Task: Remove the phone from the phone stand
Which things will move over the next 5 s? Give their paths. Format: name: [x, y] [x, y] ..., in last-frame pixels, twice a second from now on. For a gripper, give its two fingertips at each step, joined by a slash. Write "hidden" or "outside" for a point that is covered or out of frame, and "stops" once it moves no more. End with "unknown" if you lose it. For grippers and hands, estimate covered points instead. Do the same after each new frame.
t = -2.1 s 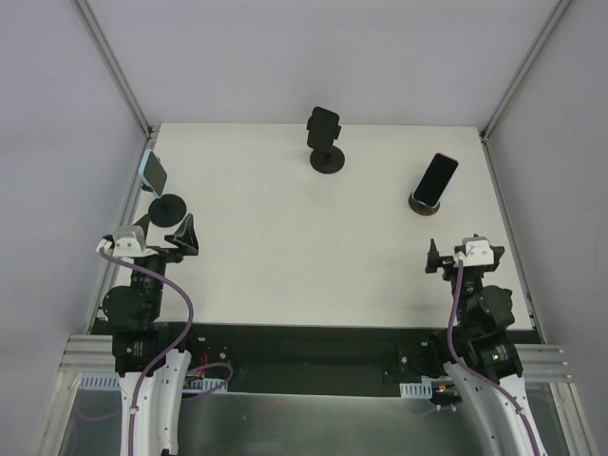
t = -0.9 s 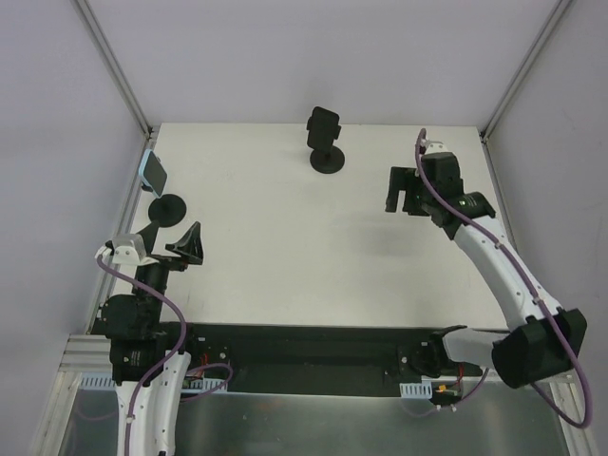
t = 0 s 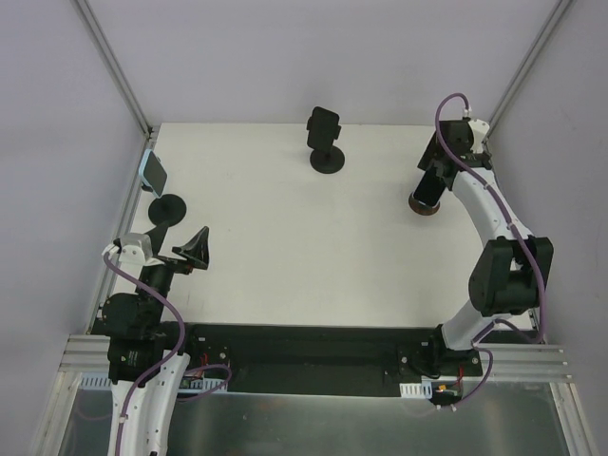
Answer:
phone in pale lavender case: [435, 180] [435, 180] [435, 180] [436, 178] [435, 174] [417, 211] [398, 256] [401, 269] [402, 274] stops
robot's left gripper: [167, 221]/[205, 225] [167, 220]/[205, 225] [170, 220]/[208, 225] [172, 219]/[210, 224] [174, 219]/[211, 225] [174, 219]/[212, 225] [177, 219]/[214, 226] stops
robot's right gripper: [434, 166]/[464, 180] [431, 163]/[458, 178] [429, 166]/[456, 180] [431, 168]/[454, 179] [429, 160]/[454, 170] [404, 181]/[429, 188] [384, 250]/[408, 253] [388, 262]/[412, 264] stops

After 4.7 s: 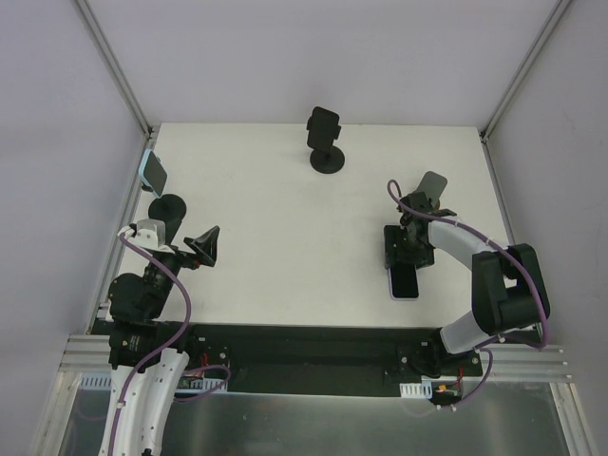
black phone: [323, 128] [323, 128] [323, 128] [323, 128] [323, 128] [323, 128] [323, 128] [323, 128] [322, 129] [320, 131] [315, 168]
black clamp phone stand with round base: [326, 146] [326, 146] [326, 146] [326, 146] [326, 146] [326, 146] [326, 146] [326, 146] [326, 146] [326, 149] [322, 187]
robot's right gripper: [389, 266]/[414, 266] [387, 266]/[416, 267] [386, 265]/[416, 265] [390, 246]/[422, 248] [398, 222]/[432, 225] [406, 203]/[441, 207] [370, 180]/[399, 176] [340, 132]/[365, 122] [325, 122]/[344, 112] [323, 122]/[324, 120] [316, 159]/[318, 157]

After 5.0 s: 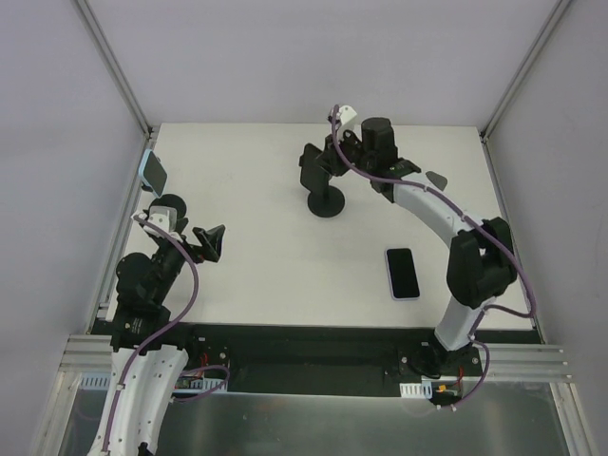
black phone: [314, 169] [307, 212] [305, 216] [304, 218] [307, 218] hidden hidden hidden hidden hidden hidden
black clamp phone stand with round base: [322, 188] [318, 228] [317, 231] [317, 232] [318, 232] [318, 232] [318, 232] [318, 232] [317, 238] stops
robot's left gripper: [188, 218]/[223, 224] [198, 217]/[231, 226] [214, 219]/[243, 229] [233, 226]/[259, 236] [254, 222]/[284, 229] [284, 199]/[323, 206] [296, 199]/[330, 206] [312, 206]/[317, 207] [310, 210]/[314, 211] [299, 213]/[319, 223] [294, 216]/[317, 224]
robot's right gripper: [316, 160]/[318, 158] [309, 205]/[311, 203] [308, 209]/[311, 207] [302, 214]/[319, 205] [330, 210]/[362, 196] [369, 222]/[403, 216] [373, 229]/[406, 223] [364, 235]/[395, 226] [349, 244]/[374, 228] [342, 248]/[365, 229] [343, 246]/[366, 228]

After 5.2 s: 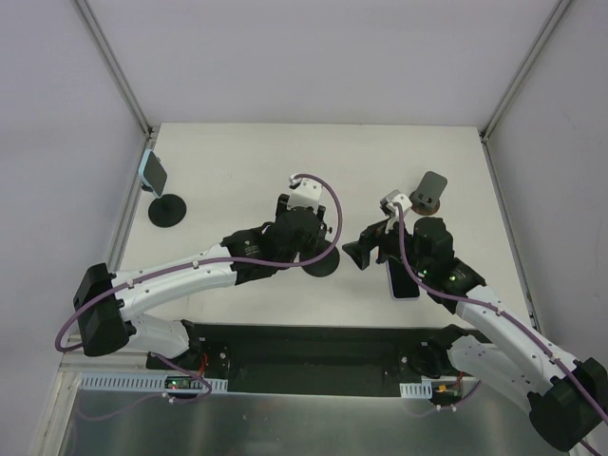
black phone: hidden hidden hidden hidden [301, 226] [300, 228] [301, 227] [304, 227] [301, 231] [276, 218] [294, 229]
black clamp phone stand with round base: [316, 241] [316, 241] [316, 241] [317, 245] [318, 250] [318, 254] [318, 255] [318, 255] [319, 258] [294, 241] [304, 252]
robot's left gripper: [296, 215]/[314, 221] [306, 214]/[310, 216] [308, 215]/[312, 216] [308, 217]/[311, 219] [295, 214]/[299, 215] [287, 216]/[291, 217] [286, 217]/[297, 220] [294, 217]/[300, 219] [289, 219]/[292, 220] [272, 211]/[276, 212] [295, 224]/[298, 226]
robot's right gripper: [344, 245]/[368, 228] [336, 245]/[358, 227] [313, 241]/[333, 221] [313, 235]/[319, 228] [311, 239]/[315, 233] [308, 242]/[312, 236] [307, 243]/[312, 237] [310, 243]/[314, 237] [309, 246]/[314, 240] [312, 269]/[324, 248] [301, 250]/[318, 223]

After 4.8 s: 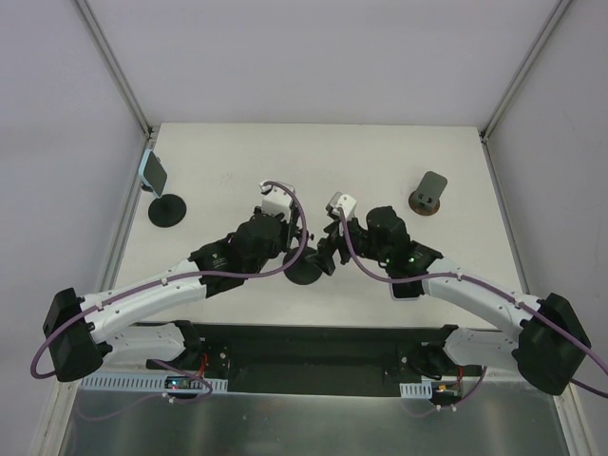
black phone: [292, 228] [299, 233] [298, 234] [299, 234] [303, 238] [303, 240] [300, 240] [298, 239] [298, 238] [297, 244] [270, 241]
black clamp phone stand with round base: [301, 250] [310, 256] [310, 256] [311, 256] [317, 265] [318, 267] stops
robot's left gripper: [289, 221]/[292, 222] [299, 227]/[303, 228] [299, 225]/[302, 227] [301, 219]/[304, 220] [302, 230]/[306, 231] [302, 233]/[305, 234] [300, 232]/[304, 234] [295, 230]/[299, 231] [291, 224]/[294, 225] [289, 232]/[292, 234] [269, 232]/[272, 234]
robot's right gripper: [306, 256]/[323, 230] [297, 250]/[307, 230] [298, 250]/[307, 230] [298, 250]/[305, 235] [310, 250]/[313, 244] [306, 259]/[319, 231] [303, 252]/[312, 233] [300, 250]/[303, 243] [300, 249]/[303, 242] [308, 250]/[311, 243] [308, 252]/[311, 245]

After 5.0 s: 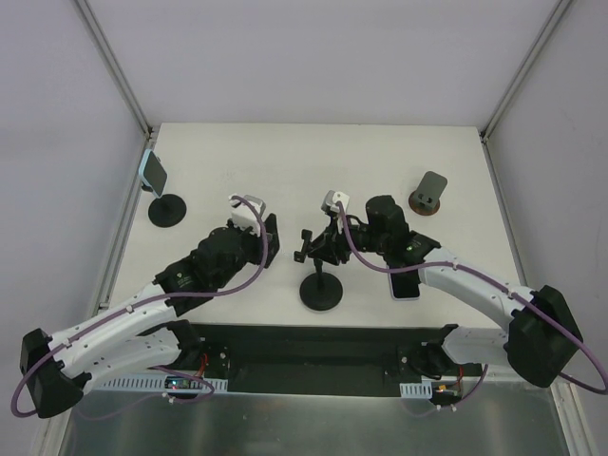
black phone: [270, 241] [256, 241] [258, 246] [261, 250] [267, 248] [277, 241] [285, 240] [288, 241] [285, 239] [292, 238] [330, 255]
black clamp phone stand with round base: [319, 270] [322, 244] [358, 205] [390, 169] stops
robot's left gripper: [268, 232]/[272, 234] [253, 231]/[256, 233] [255, 236]/[258, 237] [259, 240]/[262, 241] [264, 238]/[268, 239] [269, 229]/[273, 228] [279, 229]/[282, 228] [282, 230]/[285, 229] [282, 228]/[285, 226] [263, 222]/[282, 214] [226, 211]/[262, 208]
robot's right gripper: [308, 252]/[311, 245] [315, 226]/[319, 220] [365, 166]/[372, 163] [395, 148]/[402, 147] [386, 149]/[415, 141] [345, 176]/[376, 156] [299, 250]/[319, 220] [289, 263]/[308, 236] [293, 248]/[298, 242] [307, 249]/[308, 247] [341, 261]/[343, 260]

